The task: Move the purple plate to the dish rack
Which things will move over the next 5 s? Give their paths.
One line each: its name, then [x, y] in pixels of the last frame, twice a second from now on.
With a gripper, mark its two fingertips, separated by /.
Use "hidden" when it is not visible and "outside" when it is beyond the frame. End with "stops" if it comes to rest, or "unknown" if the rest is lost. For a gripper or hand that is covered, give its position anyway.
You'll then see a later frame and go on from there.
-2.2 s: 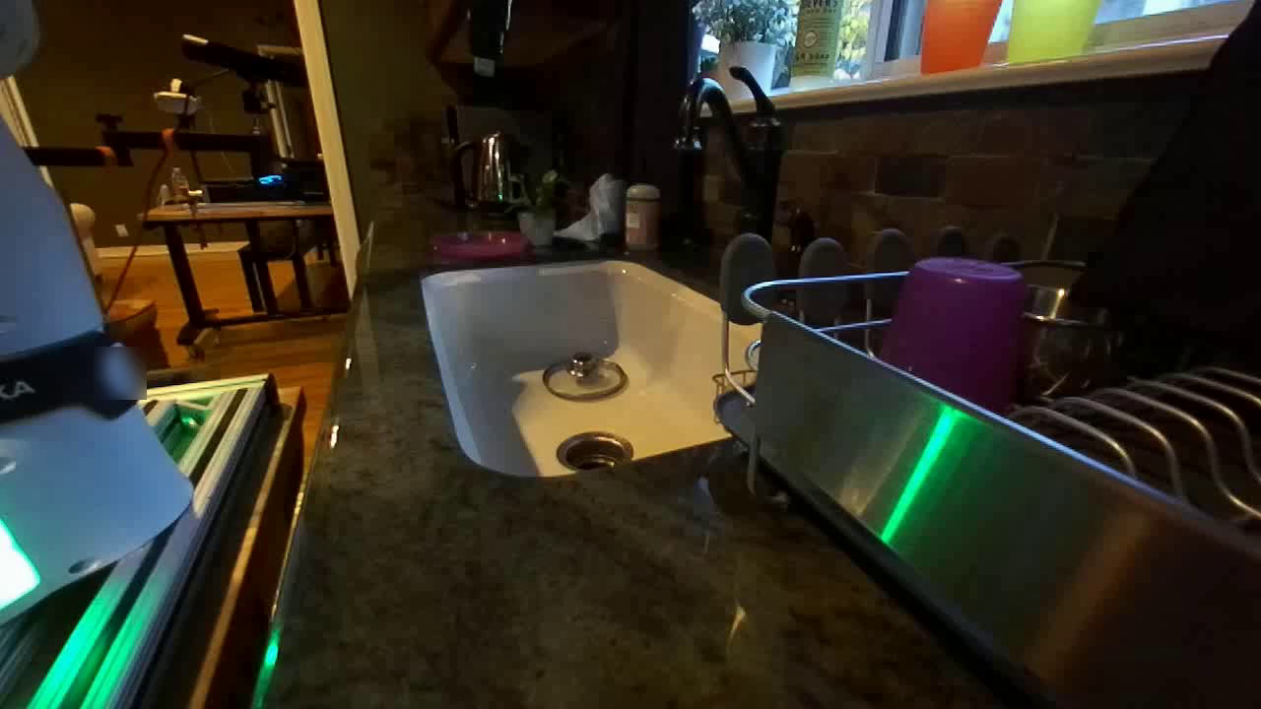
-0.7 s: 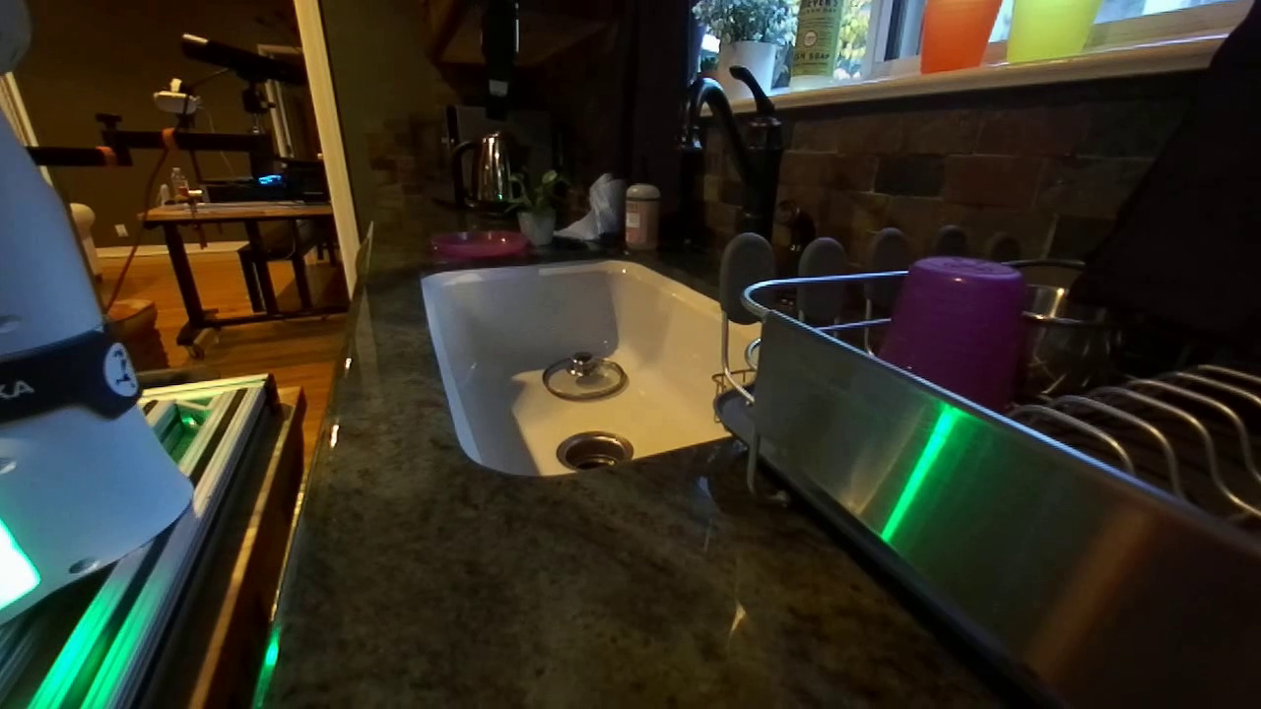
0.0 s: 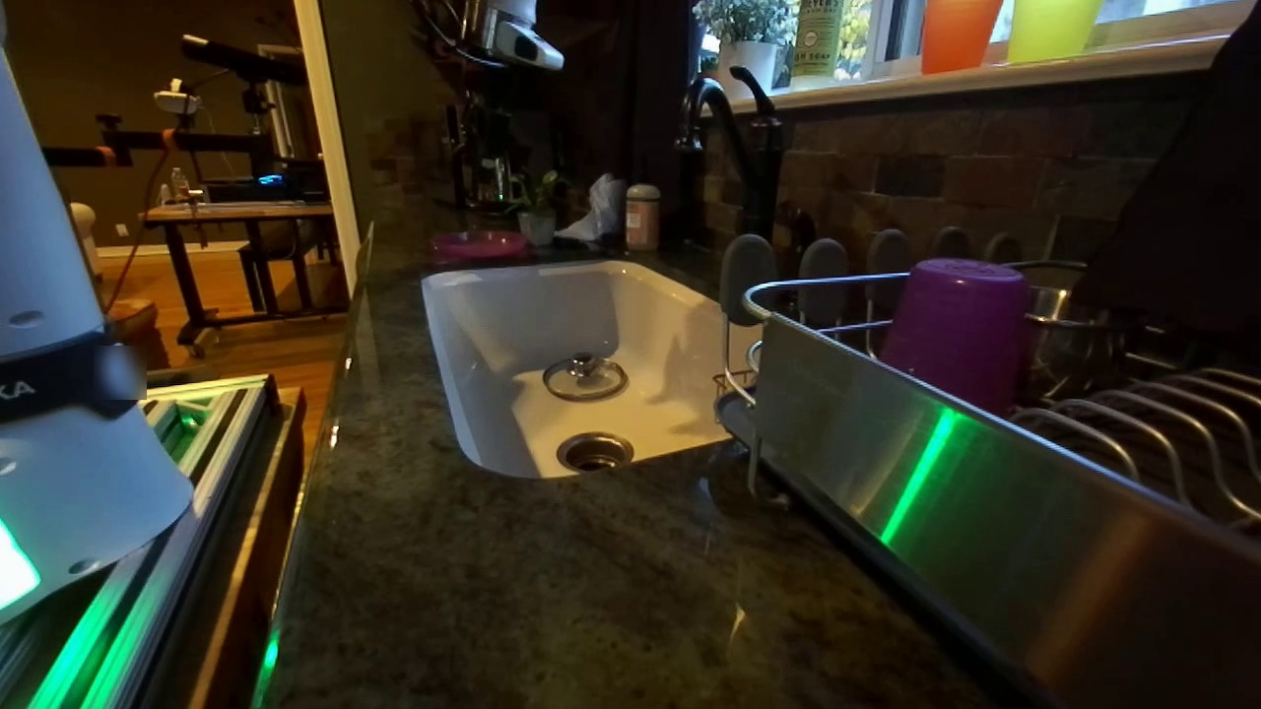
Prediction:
purple plate: [479, 246] [479, 246] [479, 246] [479, 246] [479, 246] [479, 246] [471, 239] [459, 227] [447, 216] [437, 195] [429, 171]
gripper: [480, 185]/[466, 169] [483, 186]/[469, 169] [478, 207]/[459, 196] [483, 225]/[468, 223] [498, 229]/[486, 224] [501, 249]/[492, 239] [496, 258]/[492, 253] [498, 253]/[497, 253] [468, 220]/[468, 219] [427, 185]/[427, 185] [405, 141]/[406, 141]

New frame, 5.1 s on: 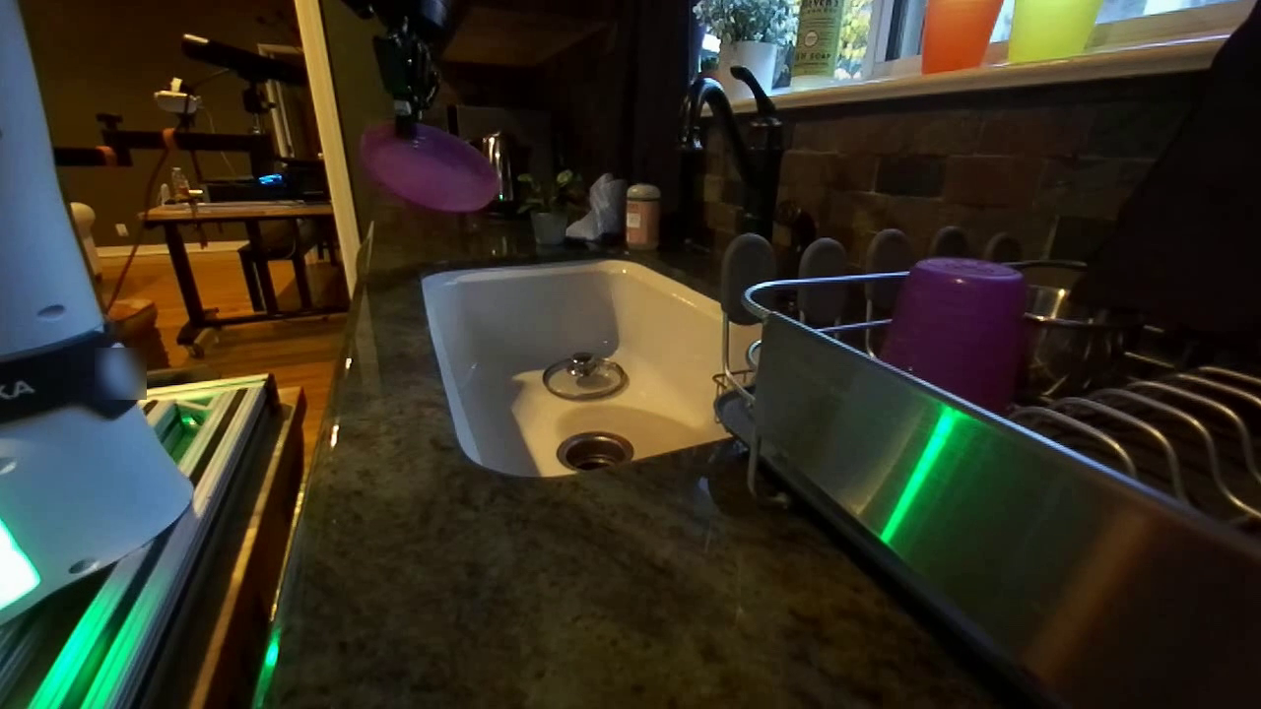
purple plate: [428, 167] [433, 87] [439, 6] hidden hidden hidden hidden hidden hidden hidden hidden
gripper: [404, 140]/[406, 140] [417, 118]/[419, 119] outside outside outside outside outside outside outside outside outside

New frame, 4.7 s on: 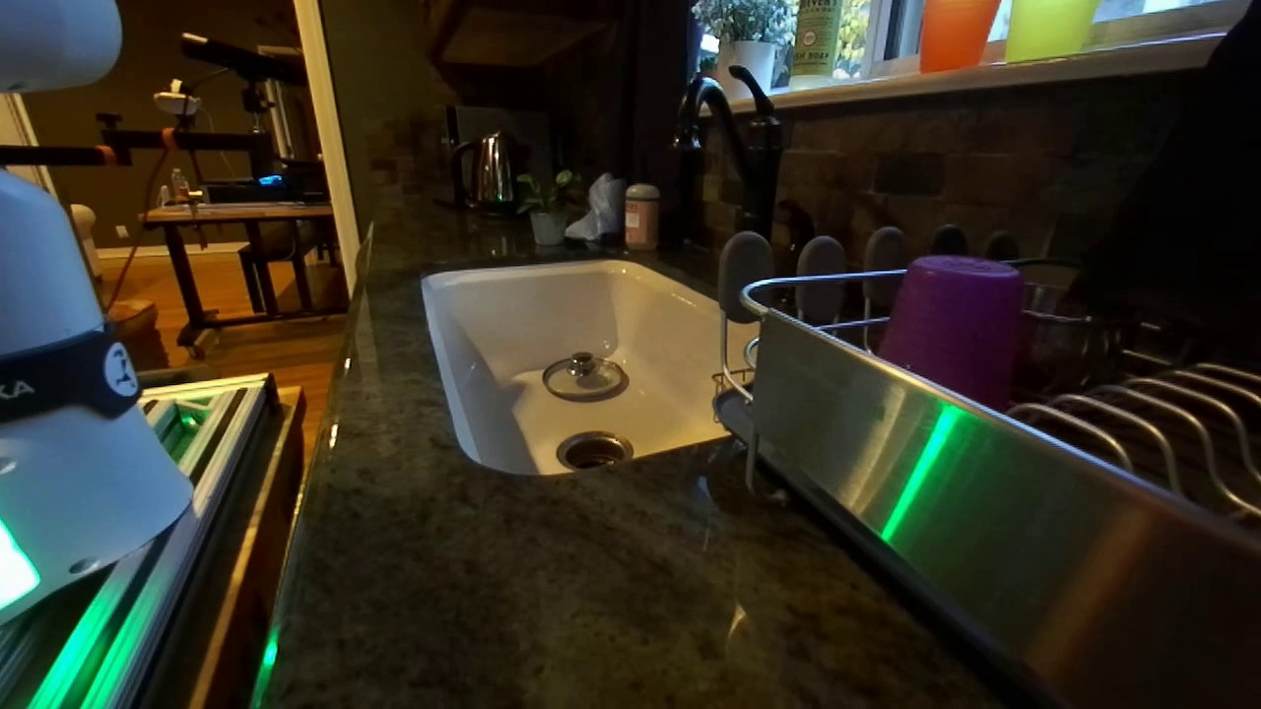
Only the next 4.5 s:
purple plate: hidden hidden [1123, 30] [1136, 76] [1151, 131] [1096, 163] [1078, 211] [1109, 254] [1153, 327] [1197, 419]
gripper: outside outside outside outside outside outside outside outside outside/[1193, 18] outside

